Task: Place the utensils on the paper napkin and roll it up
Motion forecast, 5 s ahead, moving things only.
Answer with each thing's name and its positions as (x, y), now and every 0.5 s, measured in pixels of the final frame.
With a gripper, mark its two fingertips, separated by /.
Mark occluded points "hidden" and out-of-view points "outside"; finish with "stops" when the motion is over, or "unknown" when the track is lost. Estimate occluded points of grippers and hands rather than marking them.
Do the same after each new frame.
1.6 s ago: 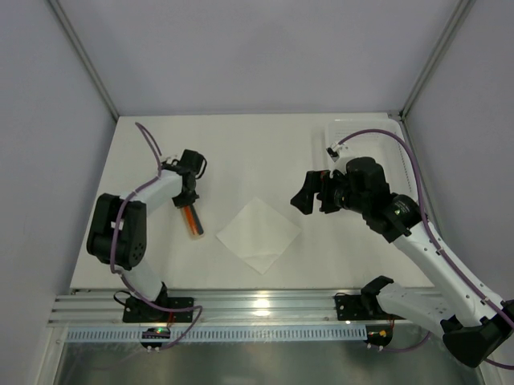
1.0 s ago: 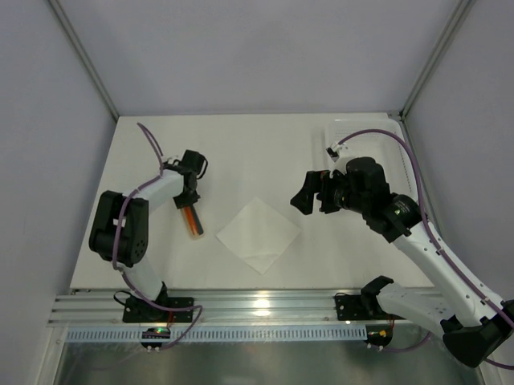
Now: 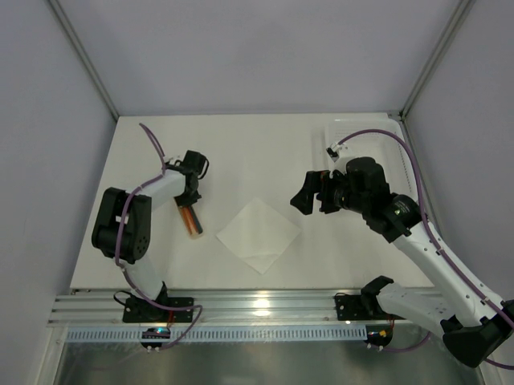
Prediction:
orange plastic spoon: (186, 209) (186, 209) (185, 206) (199, 202) (231, 207) (250, 220) (256, 222) (260, 223) (262, 225) stops
robot's left gripper: (185, 206)/(186, 205) (185, 205)/(185, 205) (184, 203)/(184, 203) (198, 189)/(198, 189) (233, 198)/(233, 198) (250, 214)/(250, 214) (257, 215)/(257, 215) (260, 217)/(260, 217) (262, 219)/(262, 219) stops
robot's right gripper: (292, 201)/(316, 196) (292, 201)/(316, 196) (292, 201)/(316, 196) (292, 202)/(317, 198) (300, 201)/(326, 199) (307, 205)/(334, 204) (309, 207)/(336, 205) stops

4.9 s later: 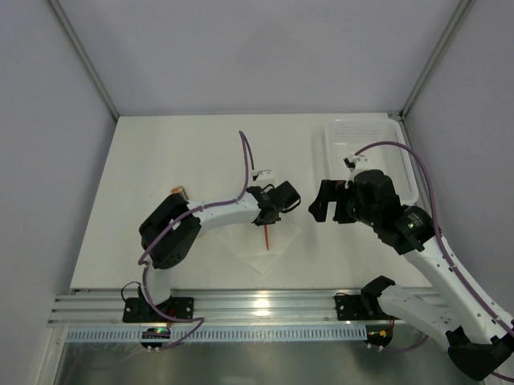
robot's left gripper: (265, 218)/(265, 218) (266, 219)/(266, 219) (266, 220)/(266, 220) (265, 222)/(265, 222) (264, 223)/(267, 222) (261, 223)/(269, 222) (248, 209)/(266, 208) (200, 192)/(216, 187) (192, 194)/(200, 190) (184, 204)/(190, 202) (179, 209)/(185, 206)
robot's right gripper: (311, 208)/(338, 207) (311, 208)/(338, 207) (311, 208)/(338, 207) (310, 208)/(338, 207) (310, 208)/(338, 207) (310, 208)/(338, 207) (308, 209)/(335, 207) (300, 203)/(328, 202) (288, 199)/(314, 196) (283, 201)/(307, 198) (281, 202)/(305, 198)

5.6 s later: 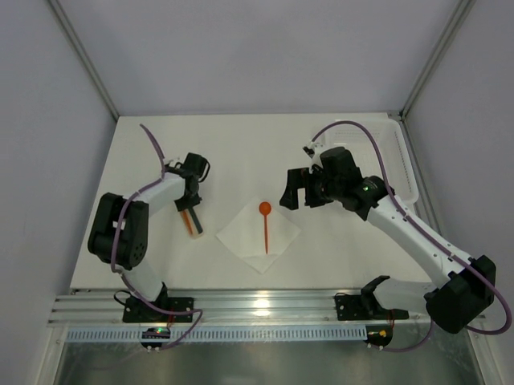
orange plastic fork: (183, 212) (183, 212) (184, 212) (183, 212) (182, 212) (182, 212) (182, 212) (182, 212) (182, 211) (182, 211) (194, 205)
robot's left gripper: (183, 209)/(189, 206) (183, 211)/(189, 208) (183, 212)/(189, 210) (181, 212)/(189, 209) (182, 212)/(186, 211) (181, 211)/(185, 209) (181, 211)/(184, 210) (182, 214)/(184, 212) (183, 213)/(183, 213) (182, 212)/(183, 212) (194, 200)/(194, 199)

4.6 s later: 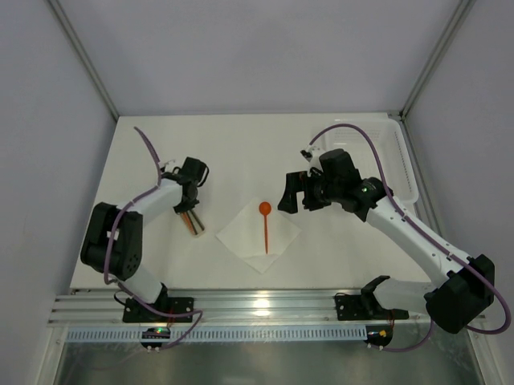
orange plastic fork: (182, 211) (204, 205) (237, 205) (255, 211) (259, 215) (256, 222) (257, 224) (257, 226) stops
robot's left gripper: (182, 210)/(183, 209) (206, 196)/(207, 196) (239, 206)/(239, 206) (256, 212)/(257, 212) (260, 215)/(261, 215) (257, 223)/(258, 223) (258, 224)/(259, 224) (258, 227)/(259, 226) stops
robot's right gripper: (279, 207)/(302, 202) (279, 207)/(302, 202) (283, 203)/(307, 198) (285, 201)/(310, 197) (286, 202)/(311, 198) (286, 205)/(311, 200) (288, 208)/(312, 203) (289, 211)/(313, 206) stops

